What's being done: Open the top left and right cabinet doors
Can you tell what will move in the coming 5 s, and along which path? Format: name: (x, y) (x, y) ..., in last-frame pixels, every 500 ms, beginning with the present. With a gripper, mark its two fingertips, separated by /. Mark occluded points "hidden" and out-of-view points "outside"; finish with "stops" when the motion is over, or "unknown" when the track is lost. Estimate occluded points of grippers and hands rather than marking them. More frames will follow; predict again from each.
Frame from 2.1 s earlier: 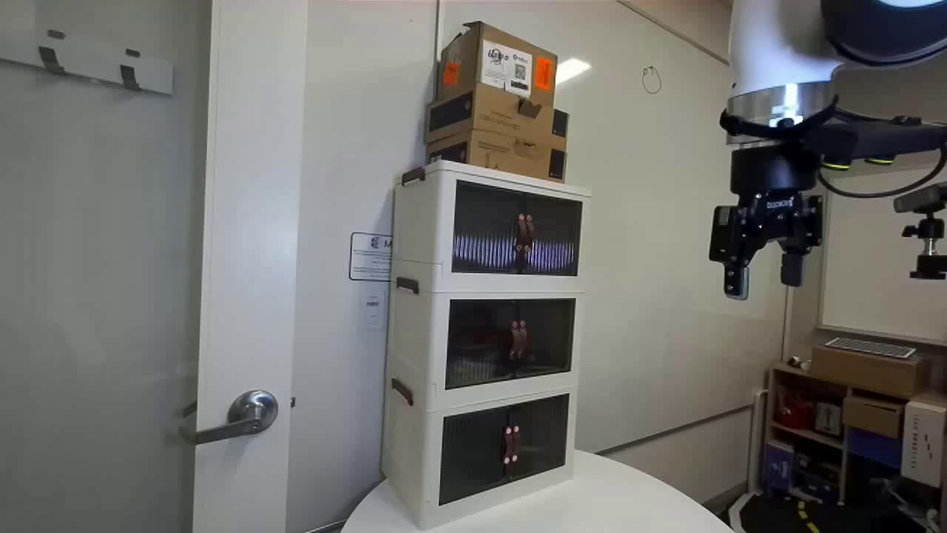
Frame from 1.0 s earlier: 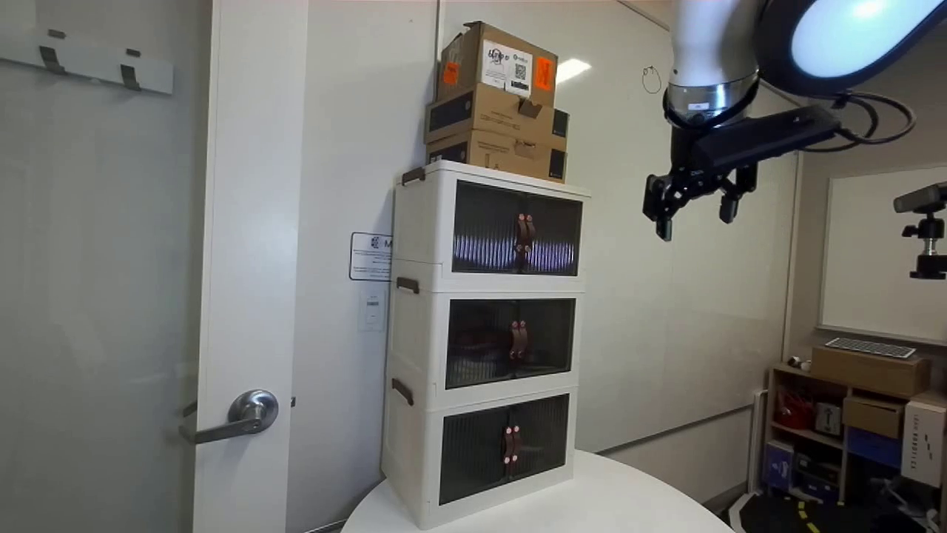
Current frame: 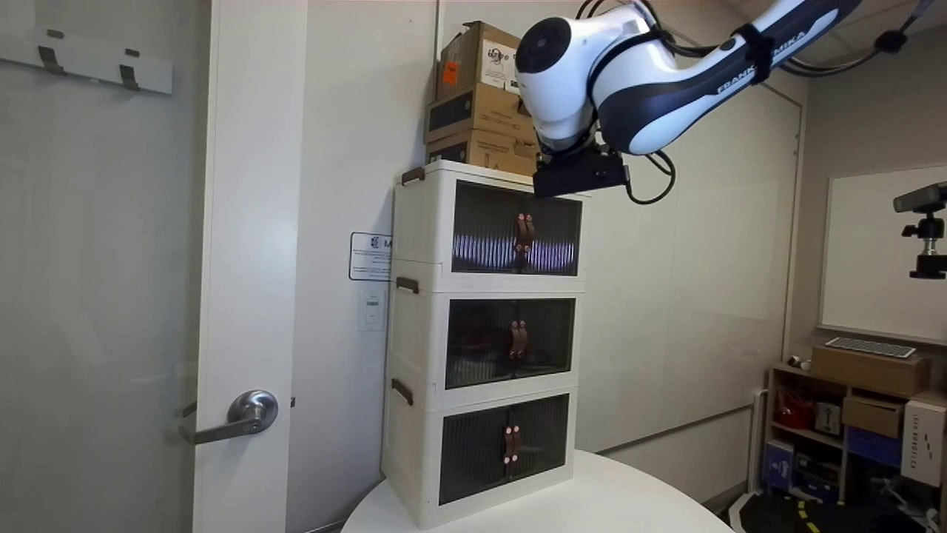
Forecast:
gripper: (603, 174)/(558, 181) (564, 199)/(522, 205) (558, 203)/(519, 207) (555, 214)/(518, 219) (554, 216)/(518, 222) (552, 218)/(516, 223) (552, 216)/(516, 222) (547, 211)/(511, 215) (555, 218)/(519, 221) (567, 228)/(532, 231) (571, 236)/(536, 239)

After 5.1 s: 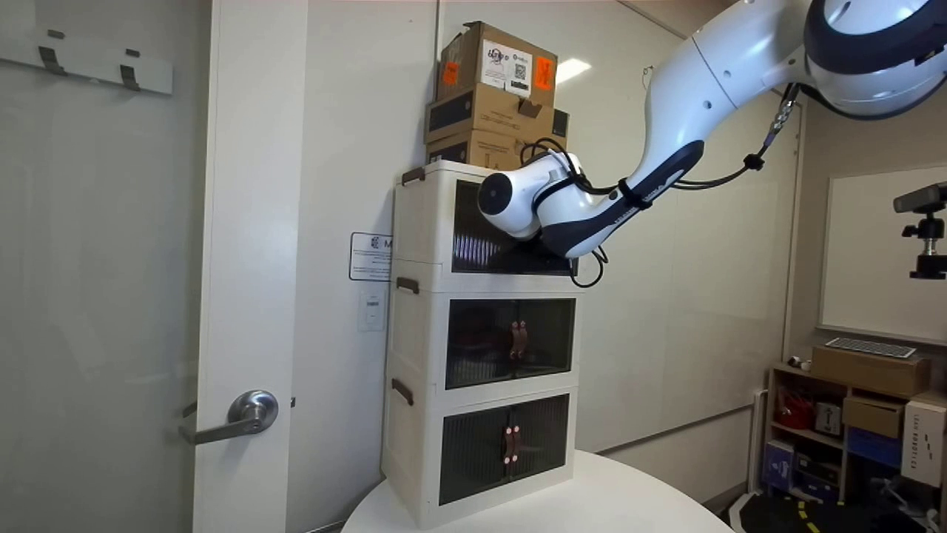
gripper: (571, 236)/(536, 239) (567, 229)/(532, 231) (580, 220)/(546, 222) (556, 228)/(521, 228) (541, 228)/(505, 227) (551, 233)/(516, 232) (553, 233)/(519, 231) (563, 234)/(529, 232) (567, 237)/(532, 235) (544, 244)/(507, 241) (531, 215)/(494, 206)

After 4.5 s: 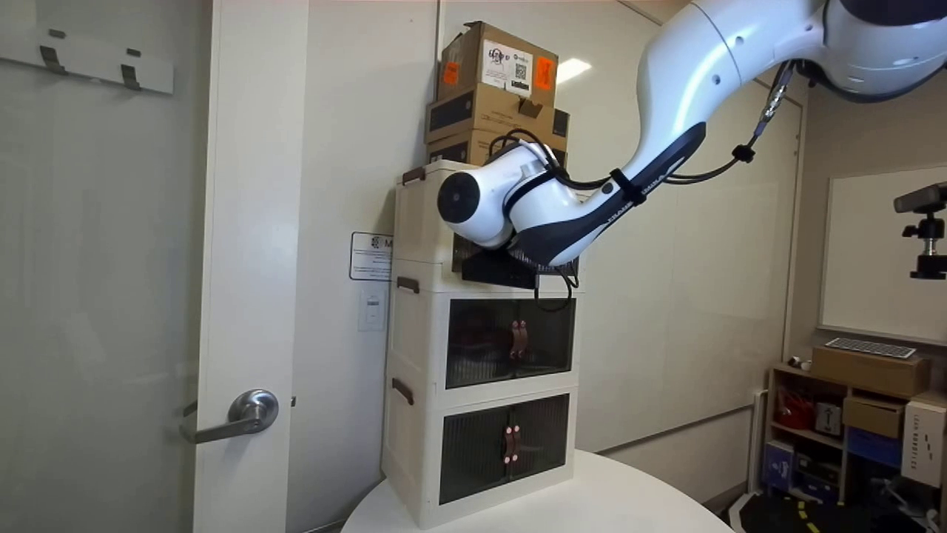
gripper: (542, 244)/(504, 240) (531, 211)/(494, 202) (528, 162)/(493, 148) (551, 155)/(514, 150) (552, 158)/(510, 166) (547, 158)/(505, 166) (547, 158)/(505, 167) (548, 175)/(505, 185) (515, 230)/(470, 235) (515, 264)/(467, 259) (609, 245)/(558, 251)

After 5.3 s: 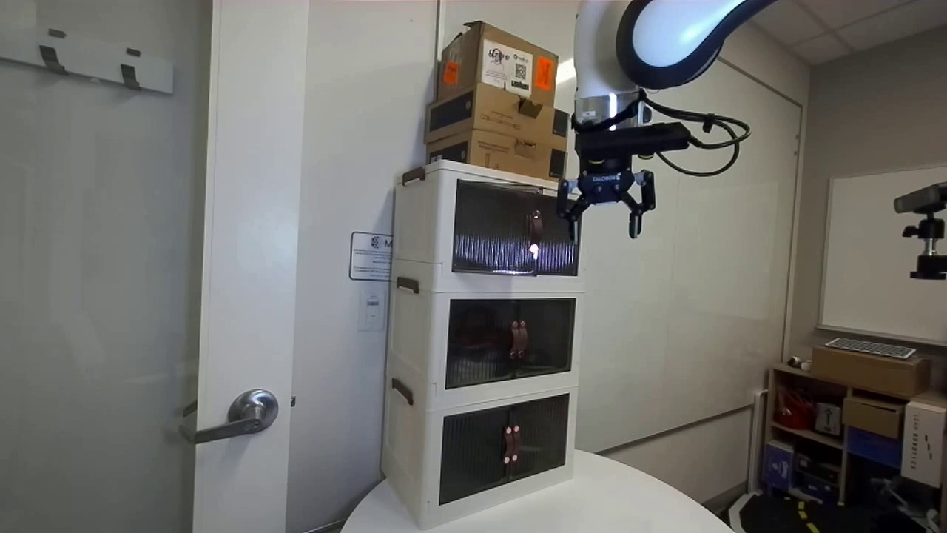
gripper: (629, 237)/(576, 241) (616, 236)/(565, 239) (606, 211)/(567, 210) (613, 205)/(594, 211) (577, 180)/(572, 188) (552, 186)/(556, 197) (538, 196)/(542, 208) (519, 190)/(523, 199) (504, 176)/(509, 184) (505, 175)/(502, 182) (542, 148)/(525, 152)

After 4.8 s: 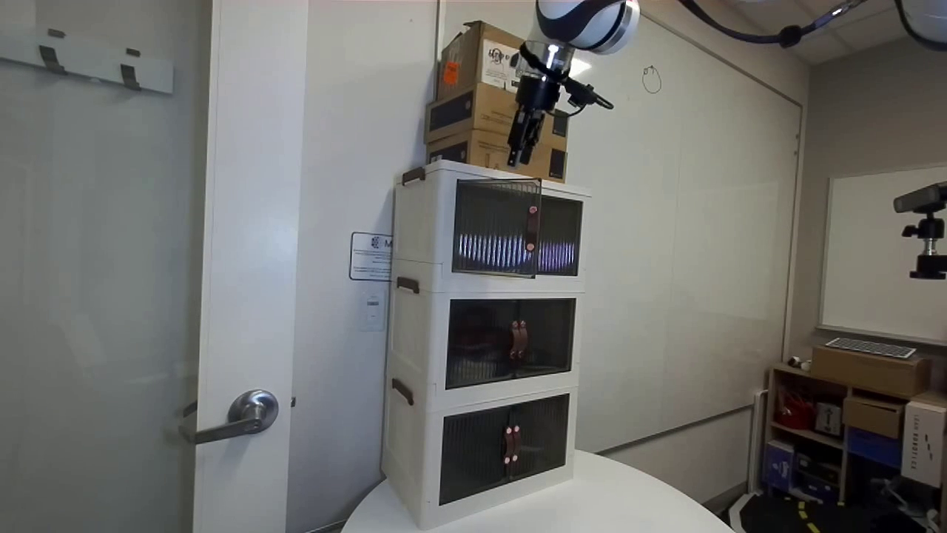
gripper: (524, 164)/(512, 169) (577, 141)/(555, 141) (622, 175)/(600, 171) (624, 191)/(603, 188) (624, 191)/(603, 187) (624, 191)/(603, 187) (609, 202)/(593, 198) (592, 204)/(580, 196) (578, 212)/(574, 202) (568, 224)/(569, 215) (560, 226)/(562, 217)

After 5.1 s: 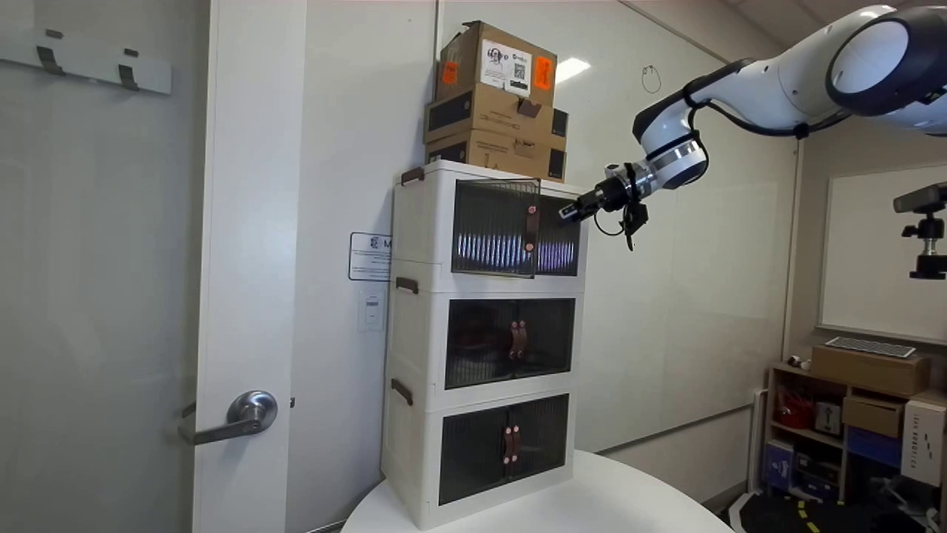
gripper: (559, 228)/(561, 219) (551, 240)/(554, 231) (543, 235)/(544, 227) (542, 216)/(542, 209) (542, 215)/(543, 206) (540, 246)/(539, 236) (535, 255)/(533, 246) (537, 223)/(536, 214) (527, 216)/(526, 206) (530, 228)/(528, 218) (535, 238)/(532, 227)

